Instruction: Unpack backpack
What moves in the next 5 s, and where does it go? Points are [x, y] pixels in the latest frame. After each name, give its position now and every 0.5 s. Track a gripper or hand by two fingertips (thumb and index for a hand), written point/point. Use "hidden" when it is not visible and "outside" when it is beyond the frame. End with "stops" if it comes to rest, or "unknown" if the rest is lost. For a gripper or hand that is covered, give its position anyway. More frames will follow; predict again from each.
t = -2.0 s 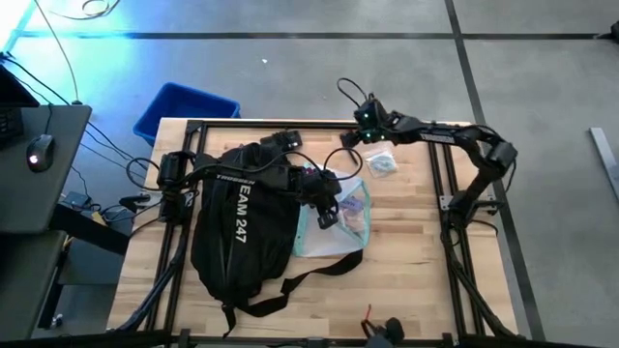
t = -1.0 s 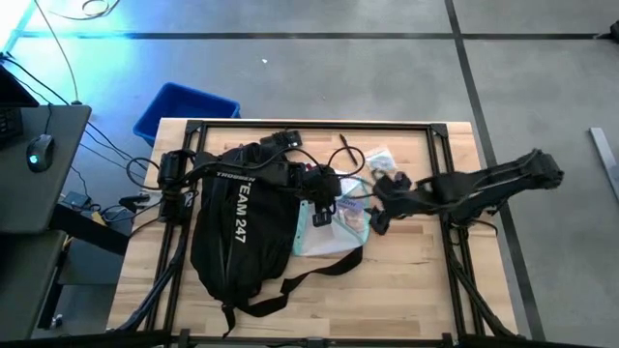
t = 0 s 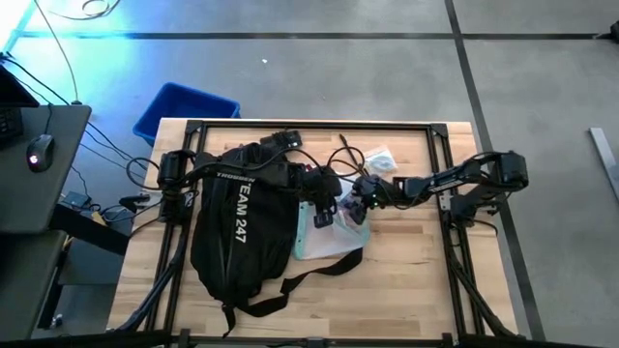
purple rectangular item: [350, 205] [350, 197] [370, 201] [374, 162] [367, 164] [359, 166] [351, 168] stops
small clear bag with pink contents: [350, 219] [350, 214] [352, 212] stops
robot's left gripper: [335, 203]/[335, 203] [332, 196]/[332, 196] [331, 194]/[331, 194] [331, 194]/[331, 194] [331, 195]/[331, 195] [331, 196]/[331, 196] [335, 193]/[335, 193] [336, 189]/[336, 189] [335, 187]/[335, 187] [337, 188]/[337, 188] [330, 193]/[330, 193]
robot's right gripper: [346, 207]/[352, 197] [354, 198]/[354, 197] [381, 208]/[381, 208] [379, 172]/[380, 172] [359, 156]/[362, 155] [360, 139]/[370, 135] [364, 164]/[373, 157] [363, 204]/[370, 196] [361, 211]/[367, 205] [362, 221]/[366, 215] [361, 210]/[367, 203]

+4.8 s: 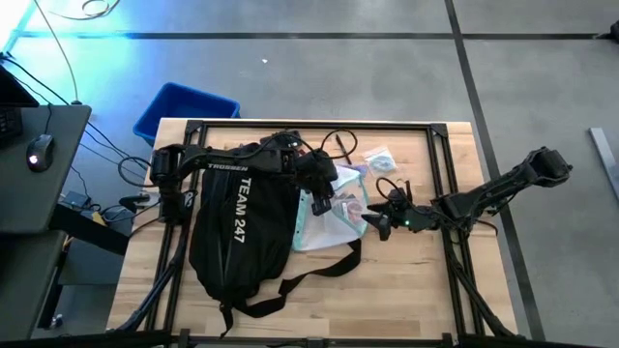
small white eraser: [341, 195] [340, 196] [338, 196] hidden hidden hidden hidden [369, 189] [377, 167] [369, 153] [366, 154]
robot's left gripper: [333, 192]/[333, 192] [329, 194]/[329, 194] [327, 198]/[327, 198] [327, 201]/[327, 201] [321, 203]/[321, 203] [321, 203]/[321, 203] [320, 196]/[320, 196] [320, 196]/[320, 196] [322, 199]/[322, 199] stops
robot's right gripper: [361, 215]/[367, 208] [360, 205]/[366, 198] [341, 202]/[347, 192] [327, 197]/[335, 185] [324, 190]/[334, 177] [325, 186]/[330, 181] [338, 196]/[343, 191] [383, 199]/[388, 193] [376, 172]/[382, 171] [361, 157]/[376, 154] [359, 169]/[371, 160]

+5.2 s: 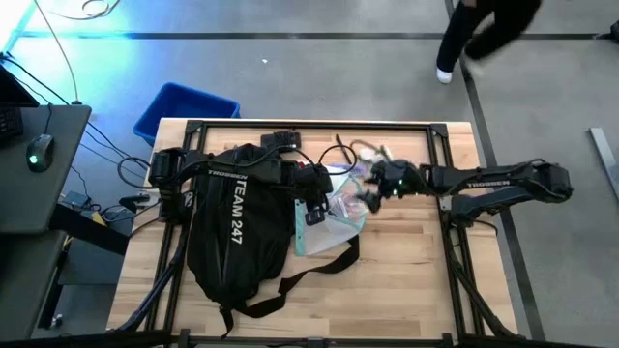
small clear bag with pink contents: [348, 204] [347, 204] [348, 202] [363, 193] [379, 175] [365, 151] [357, 154] stops
human hand: outside [508, 60]/[500, 59] [527, 144]/[519, 143] [568, 243]/[558, 238] outside outside outside outside outside outside outside
robot's right gripper: [353, 196]/[362, 183] [344, 217]/[353, 202] [344, 209]/[349, 204] [359, 199]/[359, 199] [385, 182]/[385, 182] [361, 153]/[361, 153] [351, 146]/[357, 143] [347, 155]/[354, 146] [346, 203]/[353, 192] [355, 222]/[360, 211] [351, 224]/[356, 212]

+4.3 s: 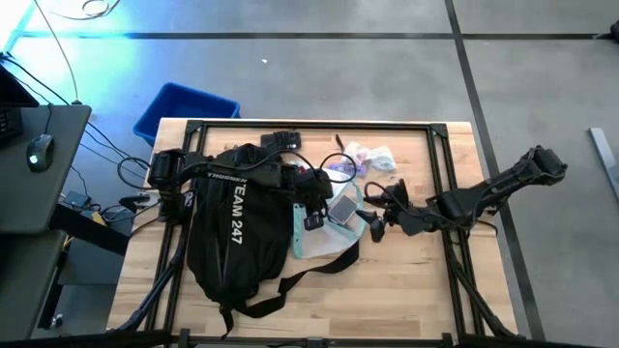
robot's right gripper: [356, 210]/[363, 199] [356, 224]/[361, 212] [347, 220]/[352, 208] [349, 219]/[349, 205] [346, 220]/[341, 204] [352, 219]/[355, 204] [350, 215]/[348, 198] [353, 224]/[347, 207] [352, 220]/[344, 199] stops

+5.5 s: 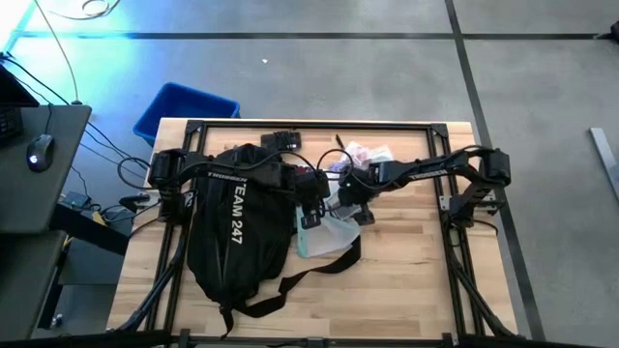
translucent zipper pouch with teal trim: [327, 211] [327, 211] [327, 210] [328, 207] [329, 204] [329, 204] [329, 205] [331, 207] [335, 209] [336, 214] [334, 226]
small grey box: [341, 208] [341, 208] [342, 207] [346, 205] [361, 210] [380, 193] [383, 161] [386, 152] [390, 150] stops
robot's left gripper: [320, 204]/[320, 204] [320, 205]/[320, 205] [320, 204]/[320, 204] [318, 200]/[318, 200] [314, 195]/[314, 195] [314, 196]/[314, 196] [315, 199]/[315, 199] [317, 198]/[317, 198] [343, 201]/[343, 201] [344, 205]/[344, 205] [346, 210]/[346, 211]
robot's right gripper: [350, 217]/[346, 196] [343, 217]/[337, 197] [344, 218]/[341, 198] [345, 215]/[349, 200] [362, 224]/[364, 208] [385, 210]/[395, 199] [380, 156]/[399, 151] [358, 193]/[370, 181] [354, 232]/[363, 216] [358, 242]/[366, 224] [347, 233]/[354, 218]

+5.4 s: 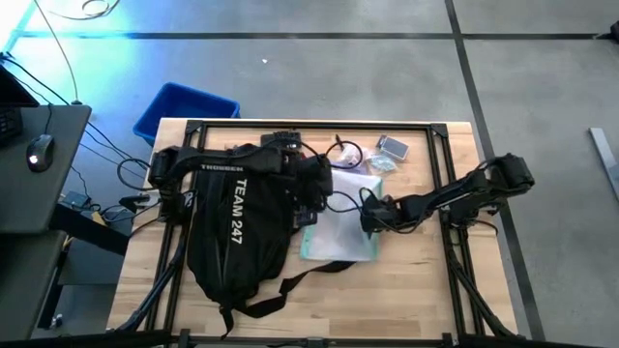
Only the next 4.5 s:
translucent zipper pouch with teal trim: [341, 216] [354, 224] [342, 223] stops
robot's left gripper: [322, 202]/[321, 210] [309, 218]/[309, 225] [317, 219]/[319, 226] [301, 210]/[303, 217] [303, 218]/[305, 225] [311, 218]/[312, 222] [319, 222]/[319, 226] [331, 218]/[331, 221] [321, 219]/[321, 221] [320, 220]/[320, 222]
robot's right gripper: [355, 226]/[366, 215] [356, 230]/[366, 217] [355, 226]/[364, 213] [375, 257]/[378, 242] [385, 242]/[392, 226] [354, 231]/[360, 218] [352, 182]/[362, 172] [380, 215]/[387, 199] [382, 246]/[378, 227] [365, 235]/[363, 225]

